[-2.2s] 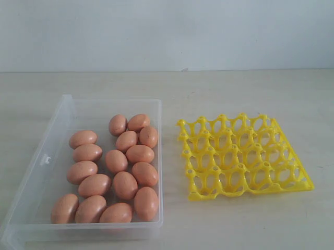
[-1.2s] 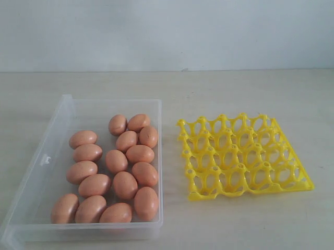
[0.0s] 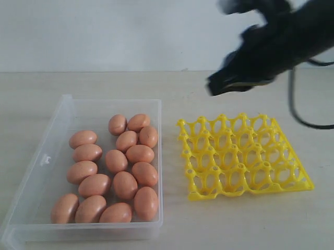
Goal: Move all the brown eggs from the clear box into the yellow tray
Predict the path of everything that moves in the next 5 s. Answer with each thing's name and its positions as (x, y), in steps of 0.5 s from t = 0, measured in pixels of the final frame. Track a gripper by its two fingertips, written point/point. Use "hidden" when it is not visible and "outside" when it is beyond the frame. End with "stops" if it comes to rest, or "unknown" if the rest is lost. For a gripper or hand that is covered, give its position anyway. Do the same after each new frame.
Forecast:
brown egg: (116, 161) (118, 161) (120, 162) (121, 161) (108, 117) (151, 80) (219, 76) (200, 102) (197, 108) (194, 114) (192, 119)
brown egg: (87, 153) (87, 153) (87, 153) (87, 153) (88, 151) (101, 147) (110, 146) (111, 153) (112, 157) (113, 162) (113, 166)
brown egg: (127, 141) hidden hidden hidden (126, 136) (125, 135) (128, 134) stops
brown egg: (83, 139) (83, 139) (83, 139) (83, 139) (86, 131) (90, 124) (92, 125) (95, 127) stops
robot's right gripper: (204, 90)/(204, 90) (122, 138)/(122, 138) (101, 168)/(124, 152) (108, 169)/(124, 157) (80, 109)/(100, 99) (112, 63)/(134, 56) (215, 80)/(235, 75) (185, 100)/(196, 93) (183, 115)/(194, 109) (179, 117)/(190, 110) (179, 119)/(191, 112)

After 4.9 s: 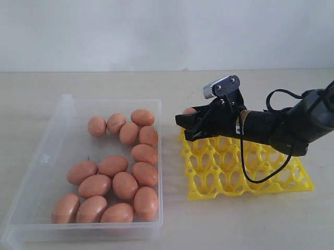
brown egg: (113, 166) (113, 166) (113, 166) (113, 166) (113, 166) (113, 166) (113, 166) hidden hidden hidden (197, 64)
brown egg: (82, 172) (82, 172) (82, 172) (82, 172) (82, 172) (82, 172) (82, 172) (82, 172) (82, 169) (94, 167) (114, 168)
robot's right gripper: (179, 119)/(191, 112) (177, 118)/(191, 112) (180, 110)/(198, 105) (141, 85)/(142, 85) (145, 66)/(145, 66) (156, 129)/(156, 129) (103, 153)/(103, 152) (111, 173)/(111, 146) (102, 170)/(107, 150) (108, 93)/(124, 78) (201, 64)/(222, 58)

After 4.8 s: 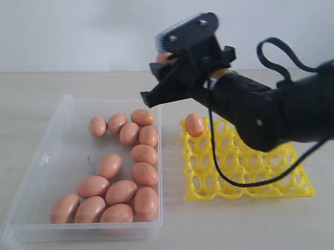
brown egg: (167, 61) (242, 70) (226, 110) (210, 118) (210, 118) (212, 123) (213, 126) stops
brown egg: (110, 166) (119, 172) stops
robot's right gripper: (156, 67)/(177, 56) (226, 74)/(241, 68) (215, 110)/(224, 104) (200, 118)/(209, 112) (201, 116)/(211, 110) (199, 118)/(212, 111) (199, 103)/(201, 101) (146, 119)/(146, 119) (155, 71)/(155, 71) (146, 140)/(146, 140) (132, 158)/(139, 141)

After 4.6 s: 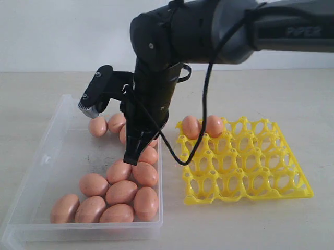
brown egg: (145, 154) (145, 154) hidden hidden (109, 79) (233, 77) (239, 98) (230, 111) (231, 118) (231, 121) (231, 122)
robot's right gripper: (141, 141)/(141, 141) (131, 161)/(139, 138) (137, 165)/(145, 142) (135, 161)/(143, 144) (105, 103)/(120, 89) (231, 72)/(253, 67) (231, 104)/(246, 100) (219, 114)/(231, 110) (220, 121)/(233, 116) (218, 109)/(235, 103) (232, 102)/(232, 102)

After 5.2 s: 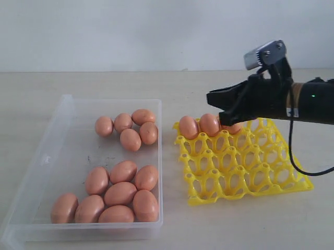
brown egg: (130, 140) (130, 140) (130, 140) (131, 140) (131, 140) (133, 140) (136, 143) (127, 109) (119, 75) (220, 60) (288, 83)
brown egg: (104, 126) (104, 126) (104, 126) (104, 126) (104, 126) (106, 126) (112, 125) (110, 125) (108, 125) (111, 124) (112, 123)
brown egg: (123, 123) (123, 123) hidden hidden hidden hidden hidden hidden (129, 123) stops
robot's right gripper: (207, 98)/(207, 98) (162, 88)/(162, 88) (153, 122)/(153, 122) (105, 142)/(123, 128) (118, 142)/(137, 128) (120, 146)/(138, 132) (124, 149)/(139, 138) (96, 107)/(115, 98) (90, 80)/(112, 71) (220, 62)/(245, 58) (281, 81)/(301, 77)

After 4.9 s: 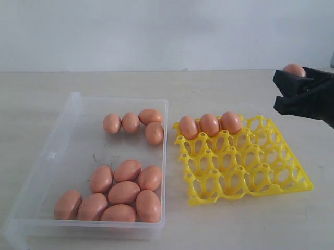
brown egg: (188, 127) (188, 127) (188, 127) (188, 127) (184, 128) (181, 129) stops
brown egg: (209, 125) (209, 125) (209, 125) (209, 125) (205, 125) (202, 126) stops
brown egg: (231, 122) (231, 122) (231, 122) (231, 122) (226, 122) (223, 124) stops
brown egg: (294, 75) (265, 116) (263, 110) (259, 107) (249, 115) (245, 118) (244, 119) stops
yellow egg tray: (239, 158) (239, 158) (239, 158) (239, 158) (235, 158) (231, 159) stops
robot's right gripper: (277, 76)/(299, 73) (253, 116)/(267, 111) (251, 110)/(264, 106) (247, 105)/(259, 100) (236, 115)/(248, 111) (234, 117)/(246, 113) (234, 118)/(245, 114) (233, 118)/(246, 115) (236, 109)/(249, 105) (219, 77)/(219, 77) (171, 87)/(171, 87)

